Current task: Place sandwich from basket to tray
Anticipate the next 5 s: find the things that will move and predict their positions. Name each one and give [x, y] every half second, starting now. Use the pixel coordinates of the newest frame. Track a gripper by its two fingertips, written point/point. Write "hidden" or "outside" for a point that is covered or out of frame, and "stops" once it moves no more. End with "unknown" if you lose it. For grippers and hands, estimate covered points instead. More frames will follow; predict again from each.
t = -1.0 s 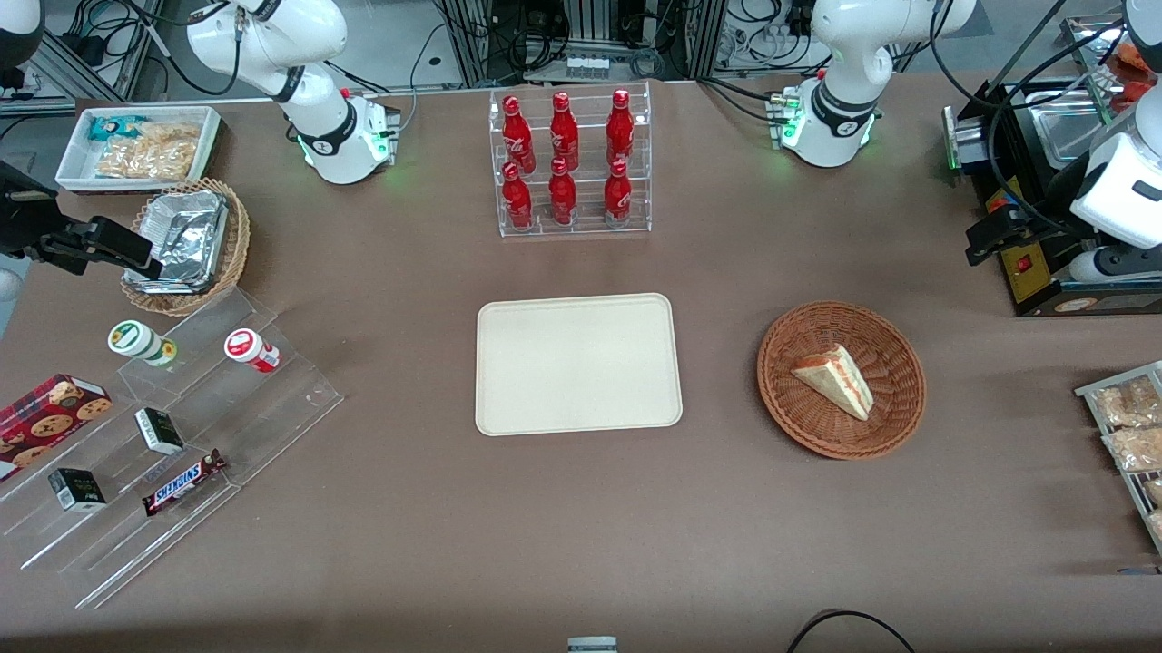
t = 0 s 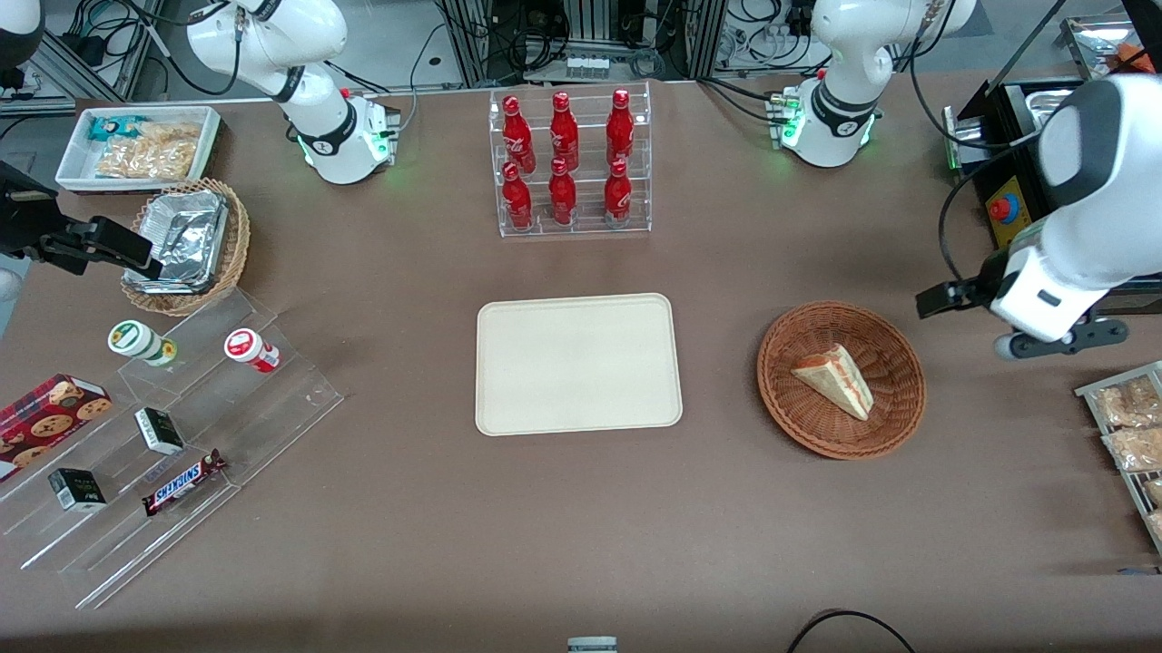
triangular sandwich: [835, 381] [835, 381] [835, 381] [835, 381] [835, 381] [835, 381] [842, 379] [819, 355] [702, 356] [645, 359] [592, 361]
gripper: [923, 312]/[984, 300] [883, 350]/[928, 323] [849, 359]/[882, 324] [828, 371]/[858, 336] [819, 377]/[848, 343] [822, 374]/[836, 357] [840, 365]/[845, 359] [807, 327]/[815, 321] [682, 316]/[691, 313] [610, 328]/[620, 327] [588, 333]/[598, 333]

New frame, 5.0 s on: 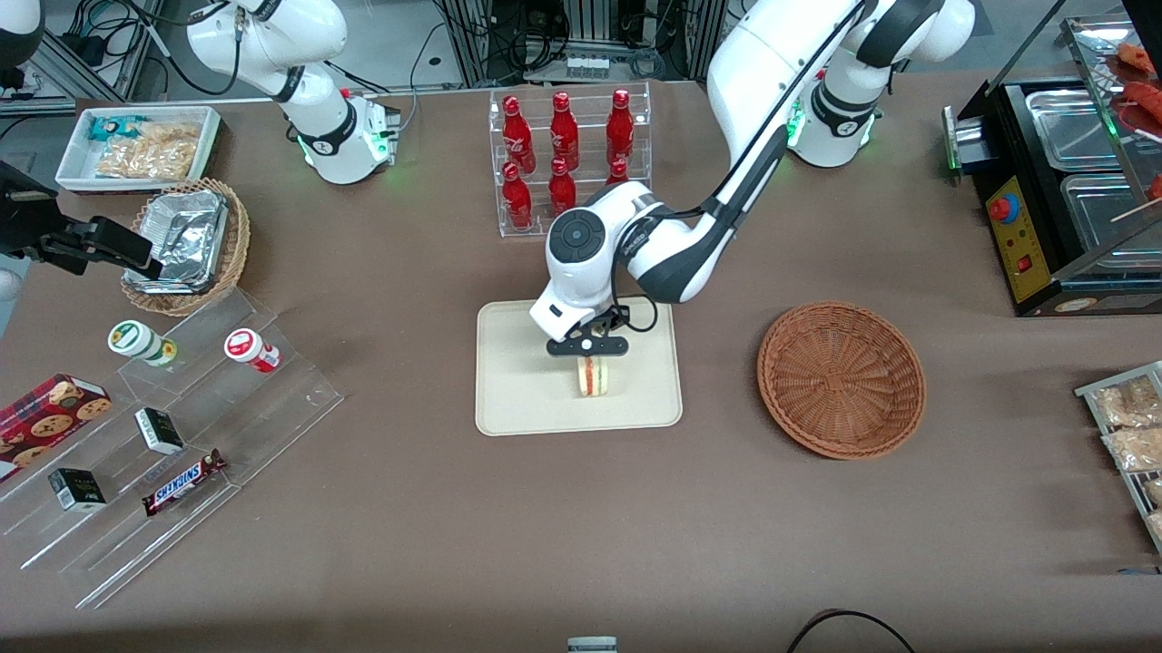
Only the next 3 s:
gripper: [588, 333]/[598, 333] [578, 336]/[591, 336] [558, 339]/[603, 339] [633, 343]/[690, 328] [780, 322]/[840, 299] [884, 281]/[952, 267] [944, 260]/[1015, 253]

